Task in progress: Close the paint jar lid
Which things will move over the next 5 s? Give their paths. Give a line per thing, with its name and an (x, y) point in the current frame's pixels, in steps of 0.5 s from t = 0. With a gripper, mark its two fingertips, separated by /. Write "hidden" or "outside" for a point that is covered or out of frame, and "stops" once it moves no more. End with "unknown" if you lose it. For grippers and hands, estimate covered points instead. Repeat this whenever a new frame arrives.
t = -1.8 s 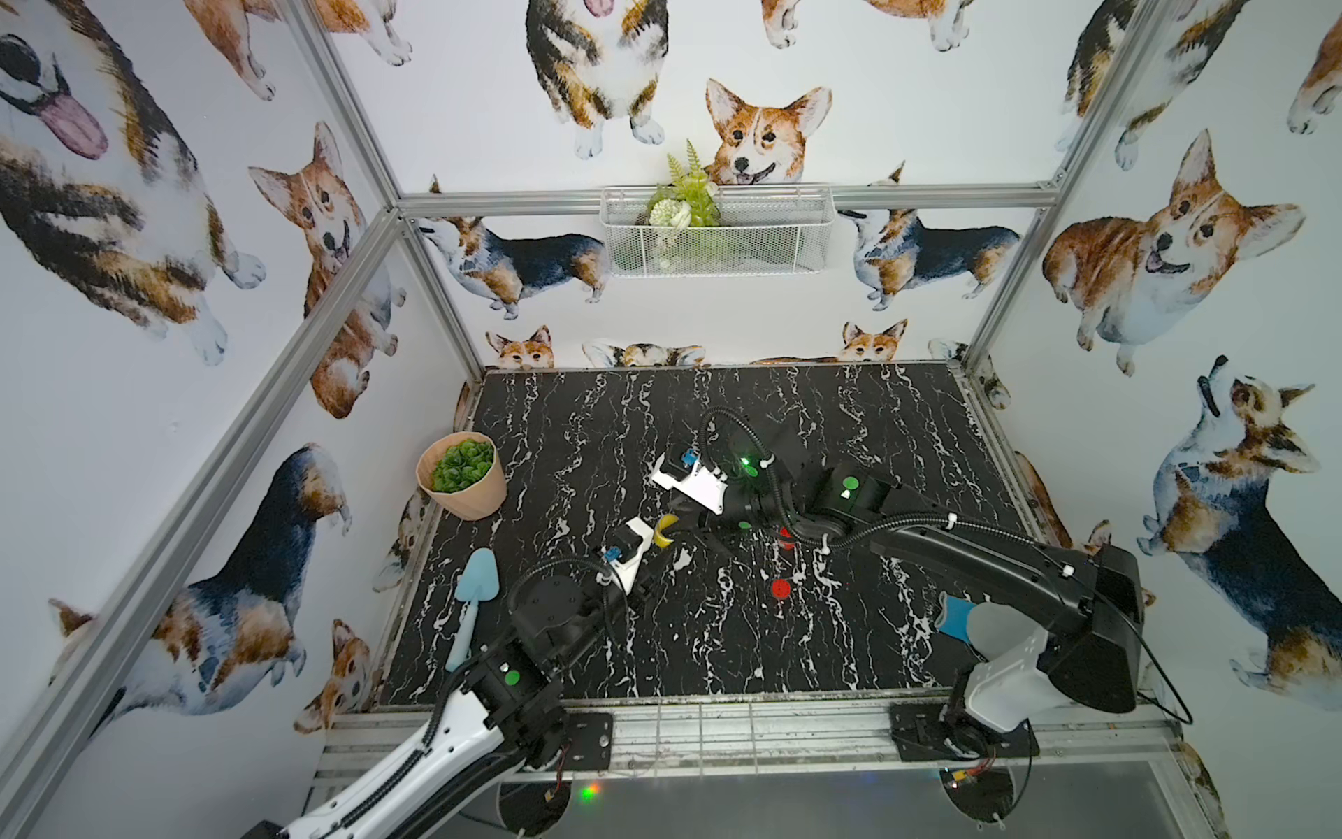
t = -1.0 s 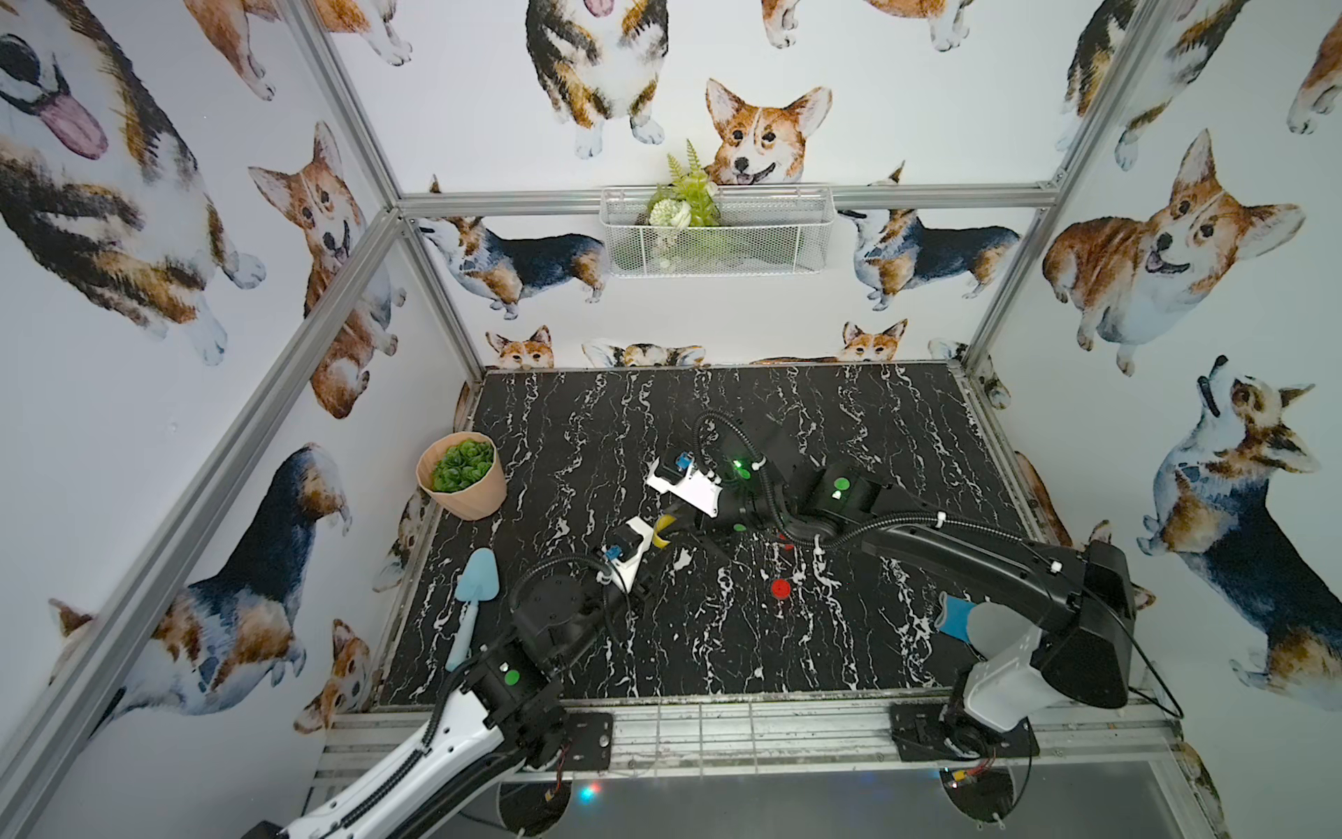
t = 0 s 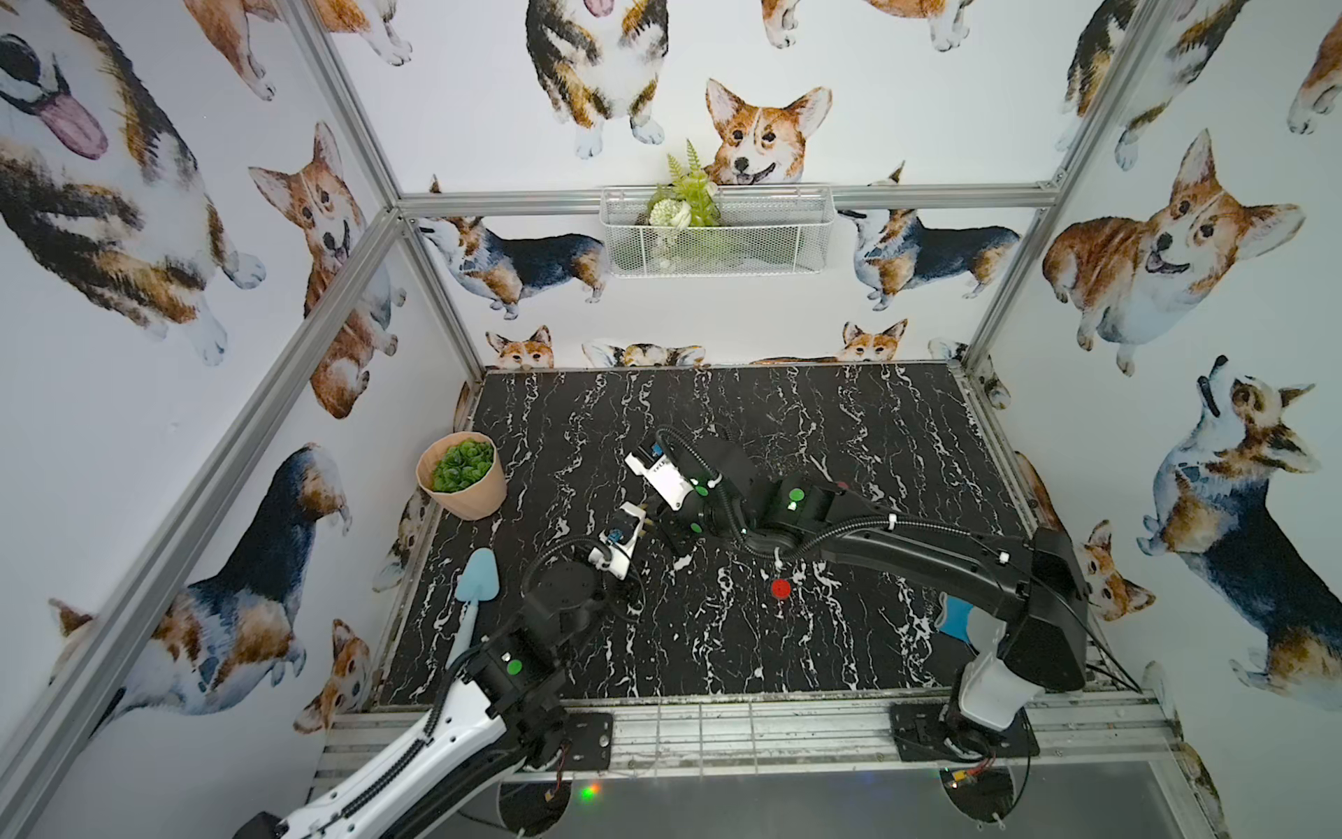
yellow paint jar: (646, 522) (642, 516) (646, 520) (643, 522) (640, 523) (637, 524) (637, 524) (637, 524) (630, 523) (619, 516) (614, 514)
left gripper: (635, 520)/(656, 533) (631, 514)/(652, 526) (635, 518)/(656, 531) (632, 520)/(653, 532) (629, 523)/(650, 534) (627, 524)/(648, 535) (627, 524)/(648, 535) (626, 524)/(647, 535) (619, 523)/(641, 533) (607, 518)/(630, 527) (602, 516)/(625, 524)
right gripper: (654, 501)/(646, 520) (650, 495)/(637, 514) (652, 495)/(644, 514) (650, 497)/(643, 515) (648, 498)/(642, 517) (646, 499)/(642, 518) (646, 504)/(639, 523) (653, 511)/(645, 530) (681, 531)/(672, 549) (699, 561)/(689, 577) (693, 571)/(685, 585)

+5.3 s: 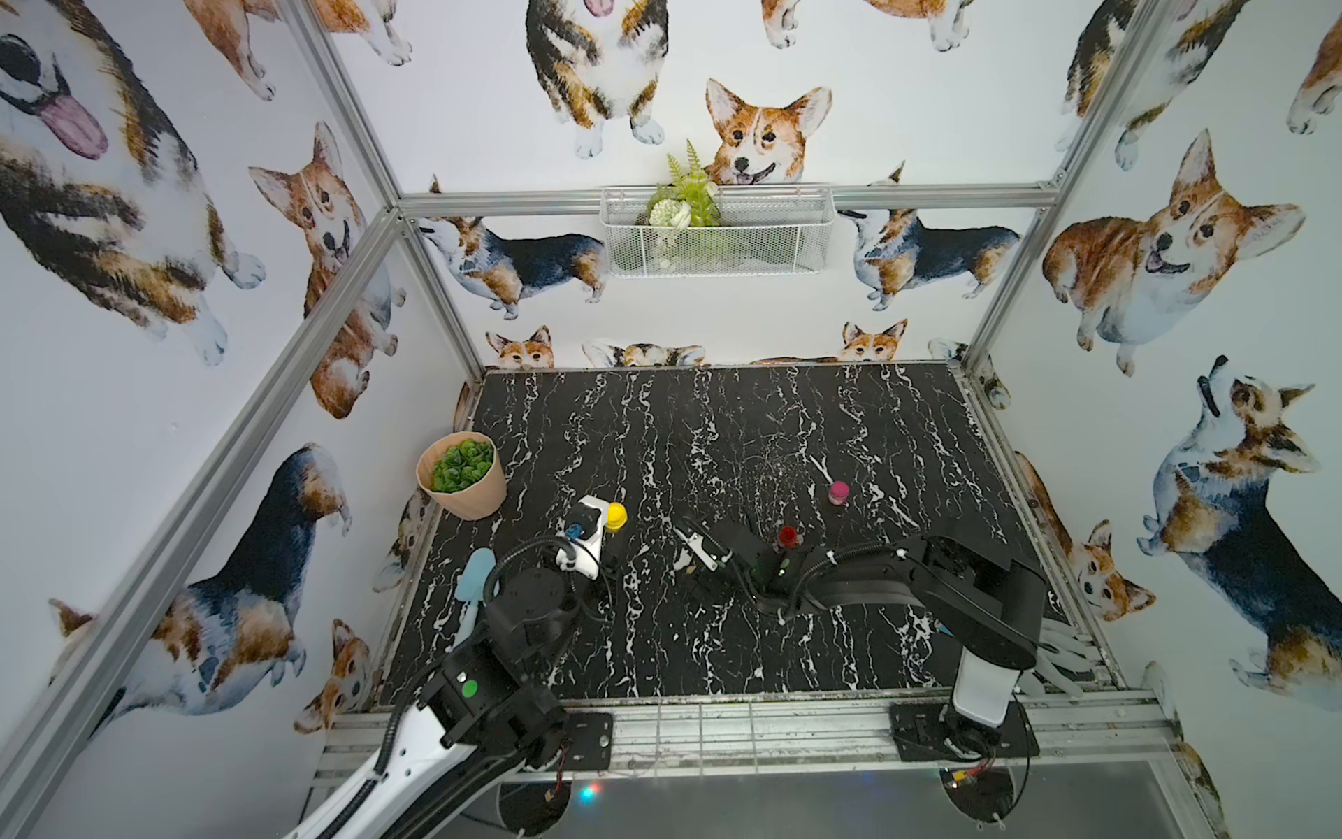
yellow paint jar: (614, 516) (614, 518) (614, 518) (614, 518) (615, 518) (620, 521) (637, 532) stops
left gripper: (602, 518)/(625, 526) (602, 520)/(625, 528) (602, 520)/(625, 529) (602, 520)/(625, 529) (602, 520)/(625, 529) (608, 522)/(630, 531) (626, 531)/(647, 542) stops
right gripper: (692, 568)/(684, 583) (682, 575)/(674, 590) (678, 585)/(670, 600) (676, 596)/(668, 612) (687, 592)/(684, 616) (695, 578)/(692, 607) (679, 539)/(676, 571) (667, 521)/(666, 555) (652, 517)/(649, 549) stops

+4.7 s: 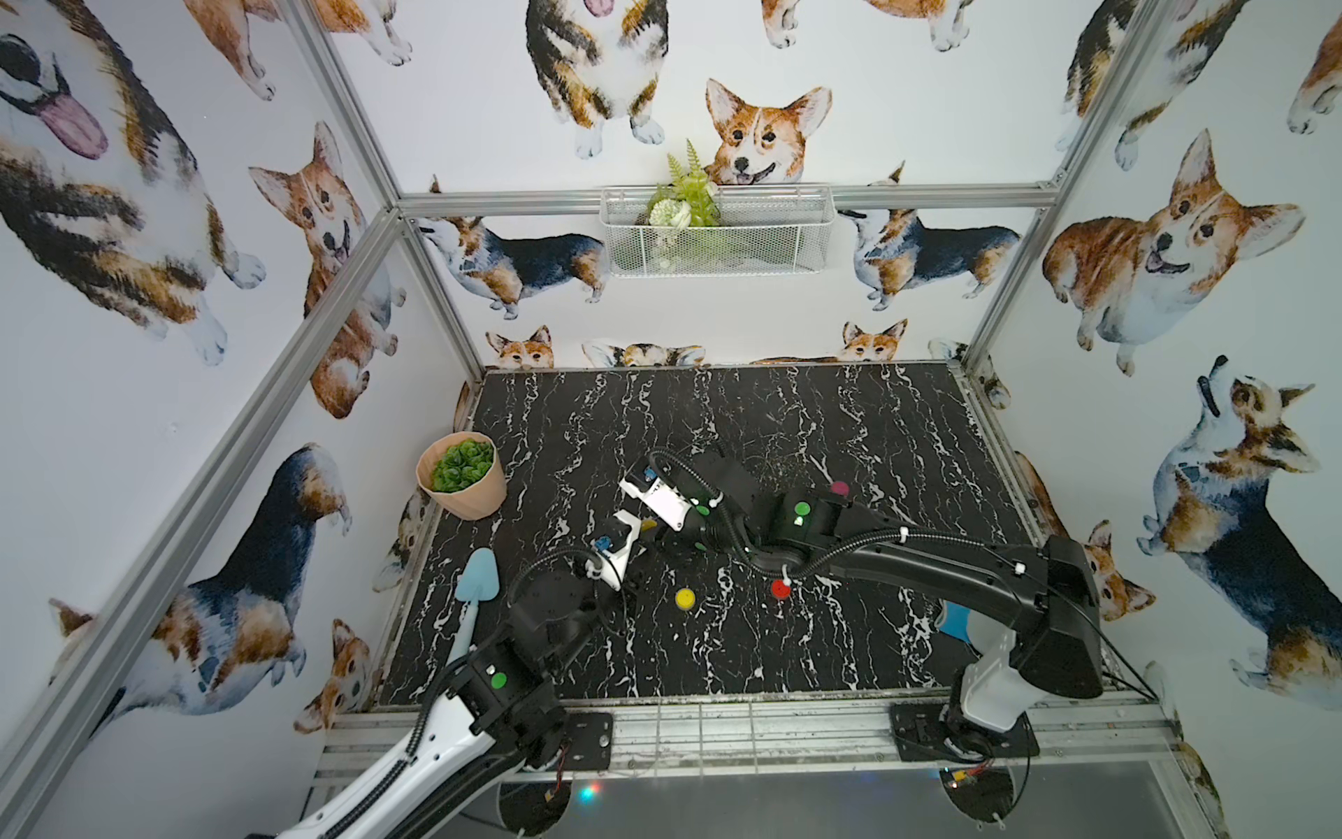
yellow paint jar: (646, 533) (644, 532) (642, 531) (645, 531) (635, 523) (618, 522) (624, 543) (631, 555) (641, 564) (652, 570) (654, 572)
yellow jar lid: (684, 598) (684, 598) (684, 598) (684, 598) (684, 598) hidden hidden hidden (692, 541) (697, 529) (678, 545)
left gripper: (635, 531)/(656, 543) (633, 531)/(654, 543) (631, 531)/(652, 543) (635, 531)/(656, 543) (624, 525)/(645, 536) (606, 526)/(628, 535) (613, 546)/(635, 557) (620, 557)/(641, 570) (631, 565)/(650, 579) (642, 568)/(659, 584) (644, 568)/(661, 585)
right gripper: (644, 516)/(640, 545) (645, 516)/(640, 544) (646, 516)/(640, 543) (659, 518)/(654, 547) (697, 560)/(691, 588) (685, 583)/(681, 609) (683, 586)/(677, 610) (685, 587)/(679, 607) (691, 544)/(689, 563) (694, 521)/(700, 538) (674, 537)/(684, 554)

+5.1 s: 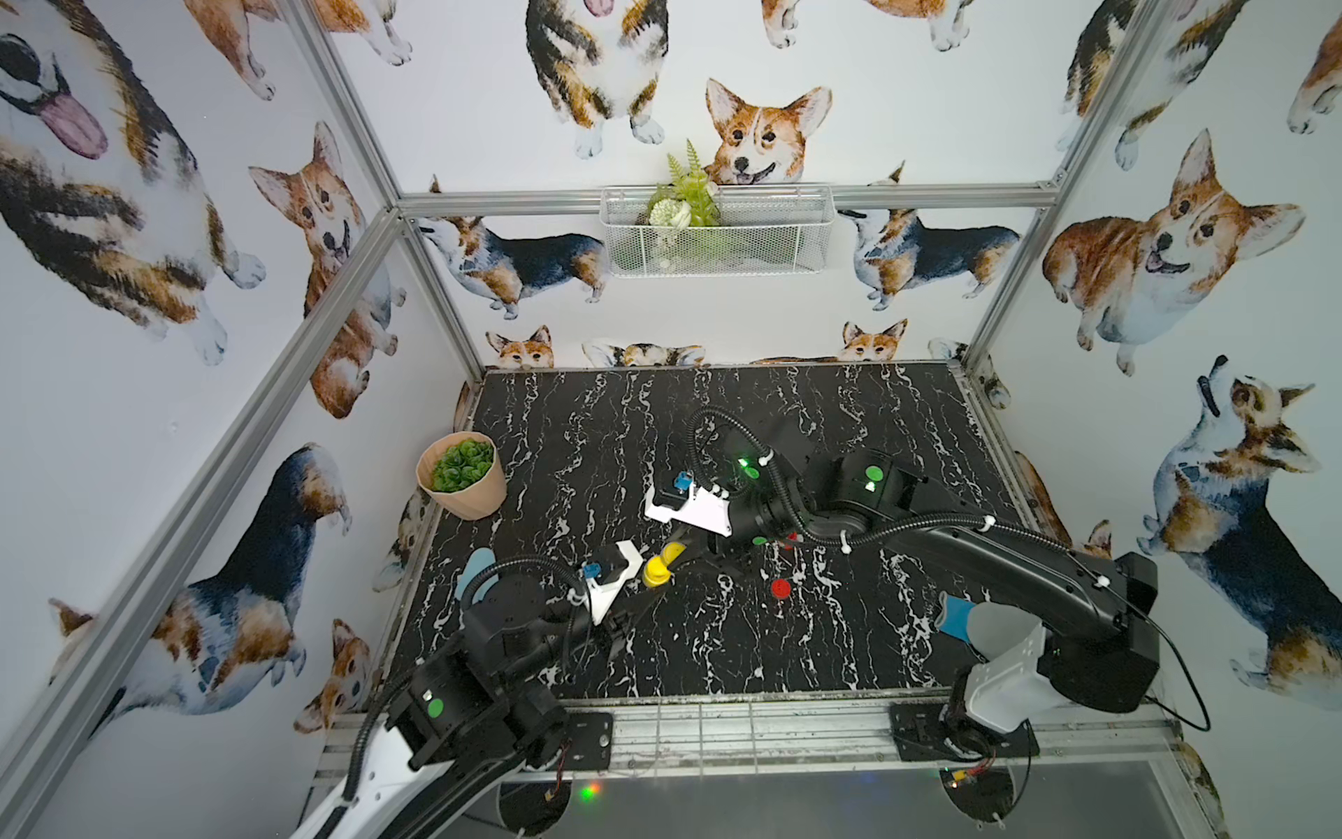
yellow paint jar: (654, 573) (654, 573) (654, 573) (651, 573) (648, 575) (637, 576) (623, 575) (612, 567) (628, 562) (639, 561) (645, 566)
yellow jar lid: (671, 552) (665, 557) (658, 561) (656, 563) (652, 564) (642, 566) (629, 564) (617, 557) (632, 554) (642, 555) (649, 559)
left gripper: (644, 568)/(661, 585) (644, 568)/(661, 585) (643, 568)/(660, 585) (641, 569)/(658, 586) (638, 570)/(655, 587) (627, 571)/(646, 588) (613, 571)/(631, 587) (602, 566)/(621, 580) (618, 562)/(637, 576) (629, 561)/(647, 576) (635, 564)/(653, 580)
right gripper: (667, 543)/(677, 560) (660, 549)/(671, 565) (654, 552)/(664, 569) (651, 554)/(662, 571) (648, 556)/(659, 572) (639, 558)/(648, 576) (628, 556)/(632, 575) (619, 549)/(616, 568) (640, 544)/(634, 571) (658, 547)/(653, 579) (655, 547)/(658, 579)

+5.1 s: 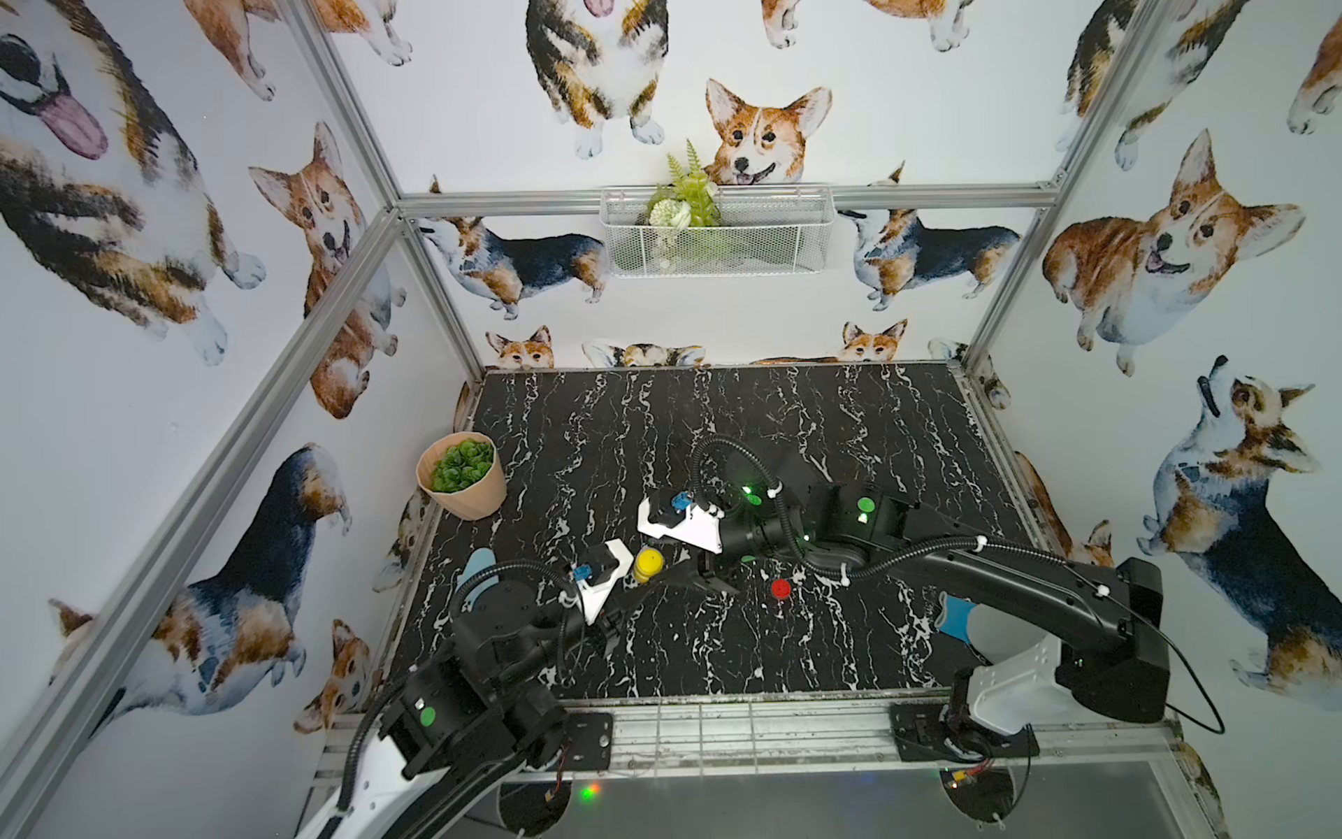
yellow paint jar: (646, 566) (646, 566) (629, 564) (611, 562) (595, 558) (618, 558) (634, 559) (646, 564) (646, 565) (642, 566) (633, 566)
yellow jar lid: (650, 560) (650, 560) (633, 557) (616, 554) (600, 550) (622, 550) (638, 552) stops
left gripper: (635, 564)/(654, 581) (635, 564)/(654, 581) (618, 563)/(637, 579) (601, 562)/(620, 577) (583, 560)/(604, 573) (607, 560)/(626, 575) (624, 561)/(642, 576) (635, 564)/(652, 581) (635, 564)/(652, 581) (631, 564)/(650, 581) (623, 564)/(642, 580)
right gripper: (654, 547)/(658, 579) (648, 547)/(652, 575) (633, 545)/(634, 571) (618, 543)/(616, 567) (604, 541)/(595, 562) (633, 540)/(625, 564) (666, 539)/(659, 567) (662, 549)/(661, 578) (651, 546)/(654, 574) (645, 547)/(648, 572) (640, 546)/(641, 571)

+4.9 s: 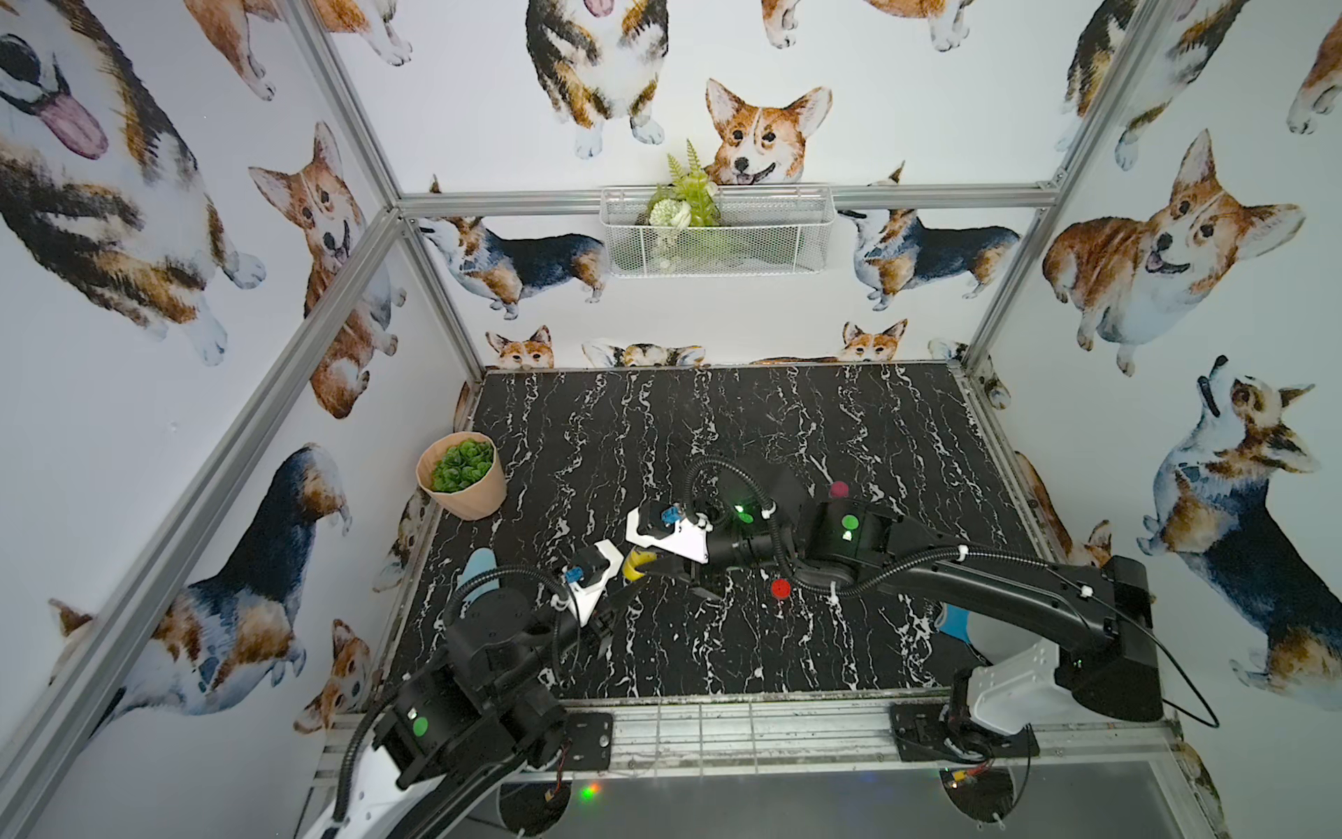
yellow paint jar: (633, 566) (633, 564) (637, 566) (641, 566) (642, 566) (641, 567) (638, 568) (625, 567) (609, 557) (593, 548) (583, 541)
yellow jar lid: (640, 558) (640, 556) (643, 558) (648, 558) (646, 560) (646, 560) (644, 558) (631, 555) (615, 547) (598, 538) (587, 533)
left gripper: (623, 564)/(642, 581) (623, 564)/(642, 579) (627, 566)/(644, 583) (631, 566)/(648, 583) (631, 566)/(648, 583) (631, 567)/(648, 583) (627, 568)/(644, 585) (614, 565)/(631, 582) (598, 558)/(617, 571) (581, 550)/(603, 561) (570, 545)/(593, 554)
right gripper: (640, 547)/(640, 571) (641, 544)/(643, 572) (661, 533)/(656, 557) (653, 543)/(656, 573) (647, 545)/(653, 575) (645, 546)/(652, 574) (640, 547)/(648, 568) (629, 544)/(635, 566) (617, 538)/(615, 560) (604, 531)/(596, 554) (595, 526)/(583, 550)

